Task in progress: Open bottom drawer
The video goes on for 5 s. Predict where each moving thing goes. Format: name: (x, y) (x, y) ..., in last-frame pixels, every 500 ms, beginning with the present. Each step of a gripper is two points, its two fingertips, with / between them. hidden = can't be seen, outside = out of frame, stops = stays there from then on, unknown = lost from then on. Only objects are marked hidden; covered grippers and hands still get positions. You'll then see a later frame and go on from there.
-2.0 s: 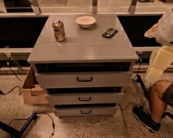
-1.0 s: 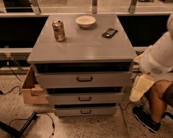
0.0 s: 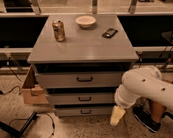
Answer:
robot gripper with yellow fingers: (114, 125)/(112, 123) (109, 129)/(107, 127) (109, 129)/(107, 127) (102, 129)/(101, 127) (95, 128)/(94, 126) (95, 131)/(94, 129) (95, 133)/(95, 130) (96, 132)/(96, 130) (99, 130)/(98, 128) (103, 128)/(102, 126) (104, 128)/(104, 125)

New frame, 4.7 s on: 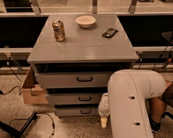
gray drawer with black handle: (85, 110) (85, 110) (85, 110) (85, 110) (85, 110) (85, 110) (85, 110) (85, 113) (85, 118) (85, 115) (85, 114)
robot gripper with yellow fingers: (104, 128)/(103, 125) (104, 128)/(104, 125) (105, 128)/(104, 125) (105, 128)/(104, 124) (104, 127)/(103, 122) (102, 125)/(102, 119) (101, 124)/(101, 116) (103, 122)/(103, 116) (105, 126)/(105, 122) (105, 124)/(105, 120) (105, 128)/(105, 124)

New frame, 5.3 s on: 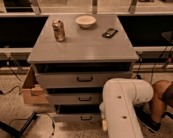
gray drawer with black handle: (85, 113) (85, 113) (85, 115) (85, 117) (85, 119) (86, 120) (86, 122) (86, 122) (86, 122) stops
robot gripper with yellow fingers: (105, 131)/(105, 127) (105, 128)/(105, 122) (105, 127)/(105, 121) (105, 127)/(105, 123) (105, 128)/(105, 124) (105, 131)/(105, 127) (105, 133)/(105, 130) (104, 136)/(104, 132) (104, 136)/(104, 133) stops

